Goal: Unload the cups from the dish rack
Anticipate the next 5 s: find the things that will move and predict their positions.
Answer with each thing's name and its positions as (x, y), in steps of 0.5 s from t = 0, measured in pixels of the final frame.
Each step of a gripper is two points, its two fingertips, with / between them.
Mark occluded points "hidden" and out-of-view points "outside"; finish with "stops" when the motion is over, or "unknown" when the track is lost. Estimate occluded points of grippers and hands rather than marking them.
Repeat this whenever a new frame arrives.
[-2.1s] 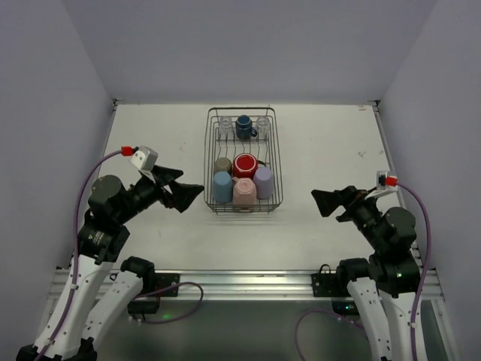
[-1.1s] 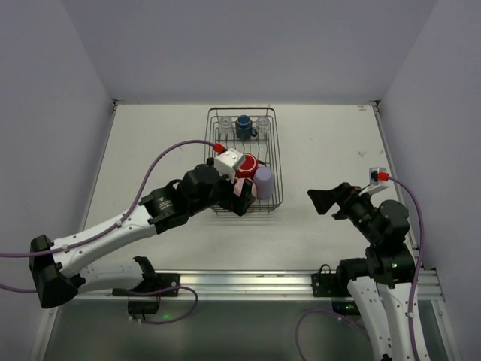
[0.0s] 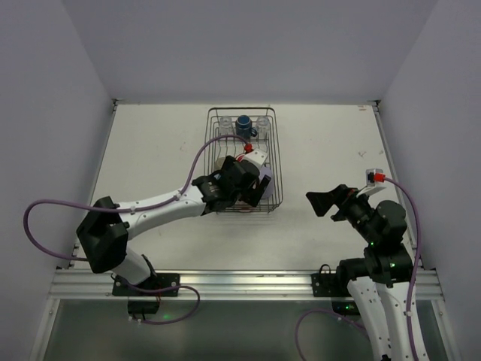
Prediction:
pink mug: (244, 193) (244, 193) (244, 193) (244, 191) (247, 184) (263, 179) (273, 181) (278, 182) (288, 168) (308, 143) (311, 148)
robot's left gripper: (233, 179)/(257, 192) (236, 181)/(259, 193) (237, 184)/(258, 195) (235, 179)/(256, 190) (234, 172)/(256, 183) (246, 163)/(268, 171) (258, 175)/(275, 181) (264, 175)/(278, 181) (227, 168)/(248, 179) (185, 188)/(212, 196) (180, 192)/(207, 201)
robot's right gripper: (308, 193)/(327, 193) (308, 193)/(327, 194) (308, 194)/(326, 195) (305, 193)/(322, 193) (297, 189)/(307, 190) (279, 193)/(283, 192) (274, 191)/(275, 188) (277, 192)/(277, 191) (278, 176)/(279, 175) (305, 139)/(308, 140) (299, 145)/(301, 145)

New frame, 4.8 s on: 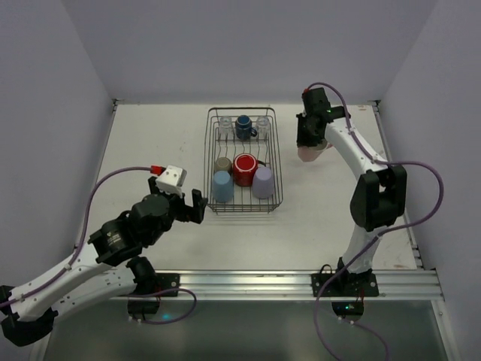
light blue cup: (222, 187) (222, 187) (222, 187) (222, 187) (222, 187) (223, 186) (228, 182) (248, 181) (260, 181) (282, 179) (315, 173)
robot's left gripper: (180, 190)/(207, 199) (183, 193)/(209, 202) (193, 189)/(220, 199) (209, 180)/(235, 190) (212, 176)/(236, 184) (216, 177)/(236, 184) (216, 172)/(233, 177) (231, 171)/(244, 176) (246, 177)/(255, 184) (225, 174)/(244, 186) (187, 180)/(213, 189)
robot's right gripper: (301, 145)/(303, 145) (296, 151)/(299, 151) (288, 141)/(310, 141) (284, 161)/(306, 160) (286, 176)/(305, 173) (282, 182)/(299, 179) (277, 188)/(290, 185) (264, 197)/(269, 190) (264, 192)/(266, 187) (281, 169)/(282, 169) (306, 176)/(307, 176)

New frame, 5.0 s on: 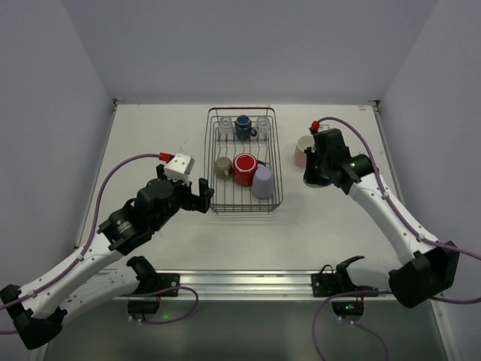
light blue cup: (318, 172) (309, 178) (306, 181) stops
lavender cup: (263, 182) (263, 182) (263, 182) (263, 182) (263, 182) (263, 182) (263, 176) (266, 164) (274, 178) (288, 173) (320, 165)
robot's left gripper: (186, 181)/(213, 190) (185, 183)/(212, 193) (191, 186)/(216, 197) (223, 182)/(245, 193) (251, 172)/(272, 183) (258, 171)/(278, 182) (258, 170)/(274, 178) (249, 155)/(264, 161) (259, 169)/(270, 174) (256, 173)/(270, 182) (190, 178)/(216, 187)
robot's right gripper: (306, 177)/(307, 177) (299, 181)/(299, 181) (293, 181)/(301, 180) (300, 159)/(313, 158) (308, 184)/(316, 183) (307, 188)/(314, 186) (302, 188)/(312, 186) (284, 190)/(291, 187) (279, 188)/(283, 182) (283, 179)/(283, 179) (313, 166)/(314, 166)

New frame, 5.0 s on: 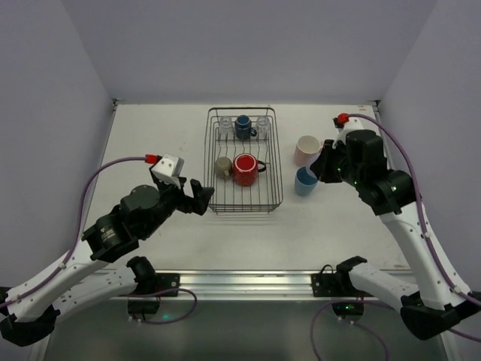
lavender cup: (322, 165) (320, 162) (311, 165) (308, 169) (308, 173) stops
robot's left gripper: (188, 179)/(213, 189) (182, 188)/(208, 198) (184, 187)/(209, 198) (186, 188)/(210, 199) (187, 189)/(212, 200) (203, 184)/(227, 195) (234, 164)/(256, 179) (234, 156)/(256, 170) (237, 157)/(258, 170) (238, 161)/(257, 172) (233, 144)/(255, 152)
robot's right gripper: (313, 167)/(315, 167) (307, 165)/(309, 165) (300, 167)/(301, 167) (297, 170)/(298, 170) (295, 173)/(303, 172) (290, 160)/(311, 158) (291, 175)/(315, 170) (289, 180)/(312, 174) (287, 182)/(309, 175) (285, 182)/(307, 175) (279, 181)/(294, 174)

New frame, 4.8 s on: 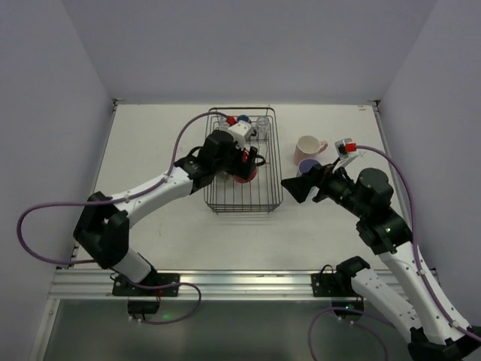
red mug with black handle: (246, 166) (258, 163) (264, 171) (272, 172) (279, 175) (314, 155) (359, 150) (354, 160) (348, 167) stops
robot's left gripper: (234, 156)/(254, 166) (243, 156)/(260, 159) (255, 166)/(263, 165) (265, 168)/(270, 168) (263, 171)/(271, 174) (194, 166)/(218, 177) (188, 191)/(212, 203) (187, 190)/(210, 202) (188, 186)/(212, 197) (182, 161)/(197, 169) (194, 159)/(207, 163)
robot's right gripper: (283, 181)/(301, 175) (275, 187)/(285, 177) (273, 188)/(281, 176) (266, 187)/(270, 177) (271, 187)/(271, 186) (305, 160)/(306, 160) (349, 146)/(351, 146) (339, 162)/(341, 162) (335, 165)/(337, 166) (327, 149)/(345, 160) (329, 139)/(348, 152)

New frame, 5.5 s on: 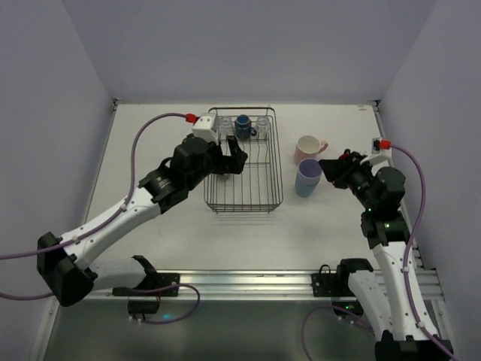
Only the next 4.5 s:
small beige mug: (223, 168) (223, 168) hidden hidden hidden hidden (250, 171) (264, 182) (267, 185) (267, 185)
robot's left gripper: (219, 152)/(246, 155) (217, 154)/(242, 158) (218, 159)/(241, 163) (214, 158)/(236, 162) (216, 163)/(236, 167) (219, 166)/(235, 169) (236, 163)/(252, 166) (263, 177)/(269, 179) (269, 181)/(272, 182) (270, 180)/(271, 180)
robot's right gripper: (321, 161)/(325, 162) (319, 174)/(321, 173) (315, 177)/(318, 177) (313, 178)/(316, 177) (312, 179)/(315, 178) (311, 179)/(315, 178) (299, 183)/(306, 180) (281, 193)/(284, 190) (272, 195)/(274, 191) (279, 194)/(284, 188)

